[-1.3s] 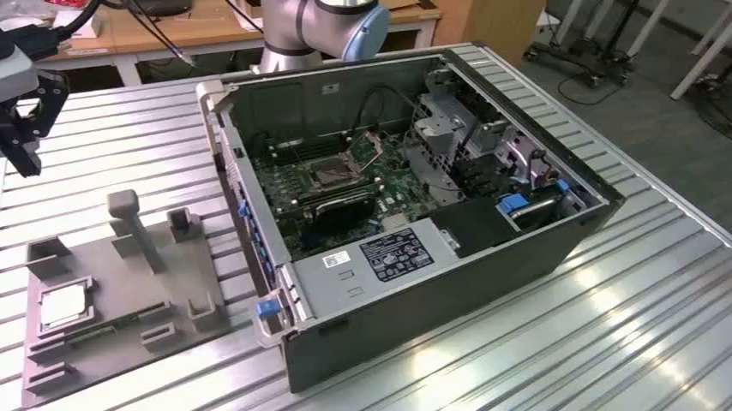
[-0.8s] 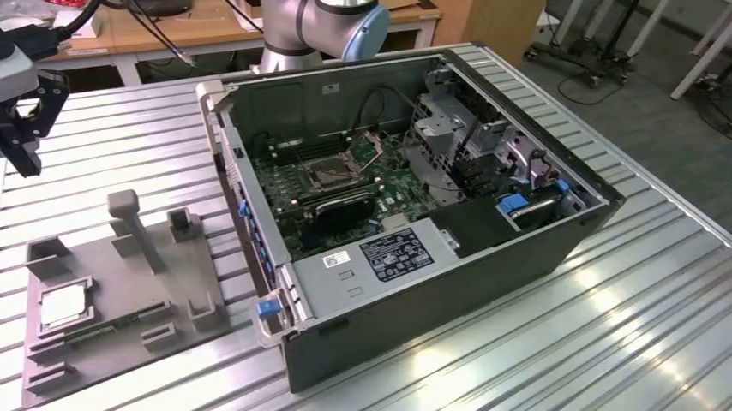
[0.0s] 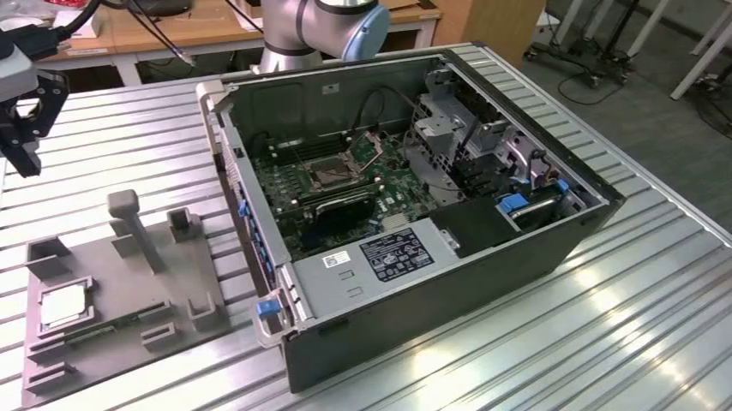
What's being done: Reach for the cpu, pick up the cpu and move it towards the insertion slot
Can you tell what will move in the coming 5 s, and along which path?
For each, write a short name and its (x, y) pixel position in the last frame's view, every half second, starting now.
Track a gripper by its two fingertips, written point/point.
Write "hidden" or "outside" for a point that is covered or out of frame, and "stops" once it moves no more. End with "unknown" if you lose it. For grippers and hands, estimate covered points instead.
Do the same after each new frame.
black two-finger robot gripper: (27, 176)/(37, 174) (24, 176)/(34, 174) (21, 177)/(31, 175) (18, 178)/(29, 176) (16, 178)/(26, 176) (15, 178)/(25, 176) (13, 179)/(23, 177) (10, 179)/(22, 177) stops

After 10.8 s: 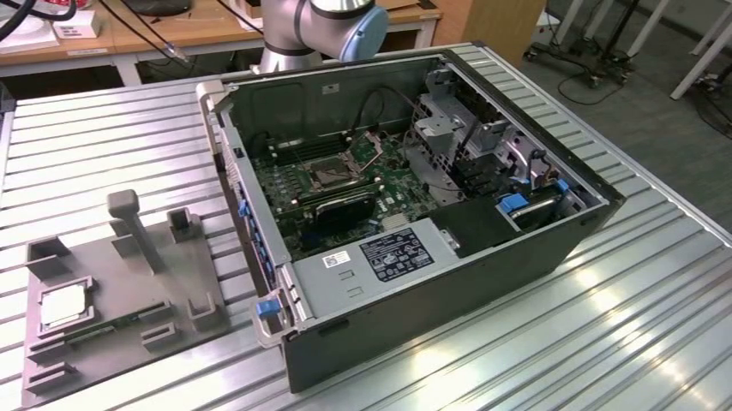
black two-finger robot gripper: outside outside (0, 197)/(3, 190) (0, 205)/(11, 195) (0, 212)/(19, 200) (0, 216)/(24, 204) (0, 217)/(24, 204) (0, 217)/(24, 204) (0, 217)/(24, 204) (0, 218)/(25, 205) (0, 223)/(27, 210)

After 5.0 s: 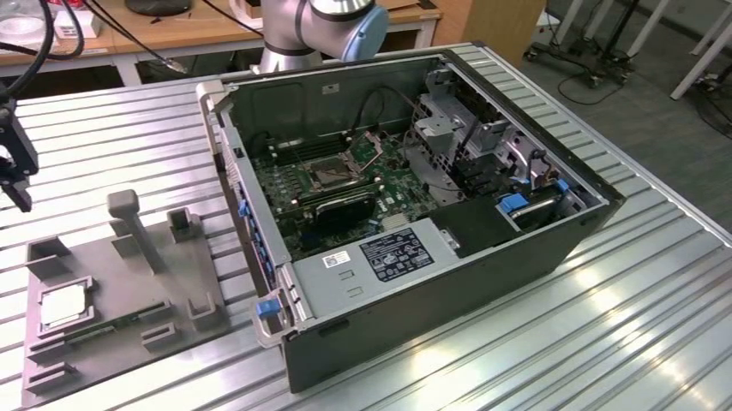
black two-finger robot gripper: (0, 223)/(27, 210) (0, 231)/(33, 219) (0, 240)/(37, 227) (0, 250)/(42, 237) (0, 258)/(47, 244) (0, 265)/(51, 250) (0, 269)/(53, 254) (0, 271)/(55, 256) stops

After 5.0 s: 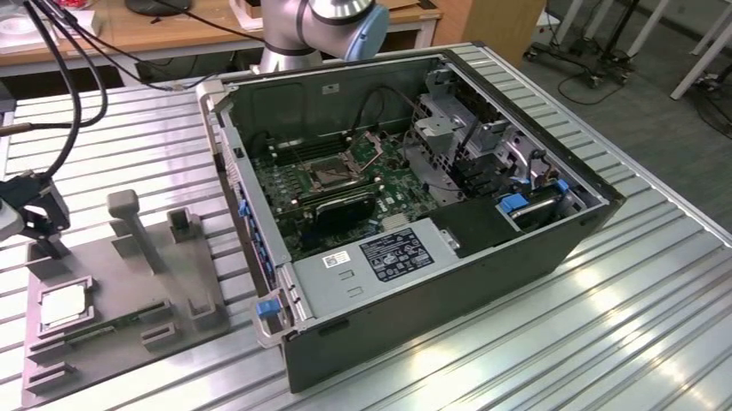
black two-finger robot gripper: (3, 274)/(58, 259) (4, 275)/(59, 260) (5, 276)/(60, 261) (6, 277)/(61, 262) (9, 279)/(64, 265) (12, 283)/(67, 268) (16, 288)/(71, 272) (19, 290)/(73, 274) stops

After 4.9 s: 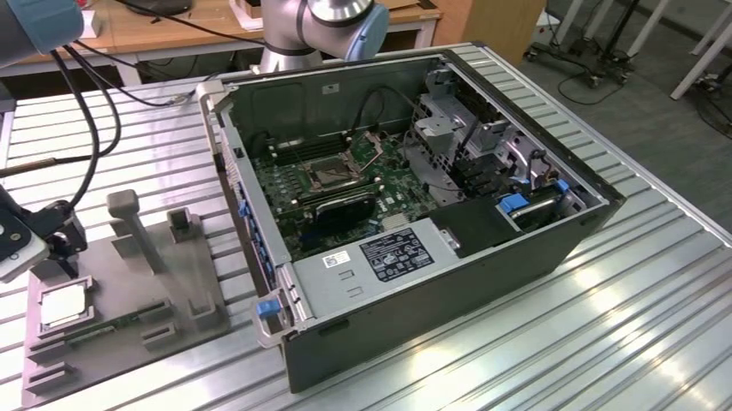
black two-finger robot gripper: (21, 292)/(75, 276) (22, 294)/(77, 278) (25, 296)/(79, 280) (27, 299)/(82, 283) (30, 301)/(85, 285) (32, 303)/(87, 287) (34, 306)/(89, 289) (36, 308)/(91, 291) (39, 310)/(93, 292) stops

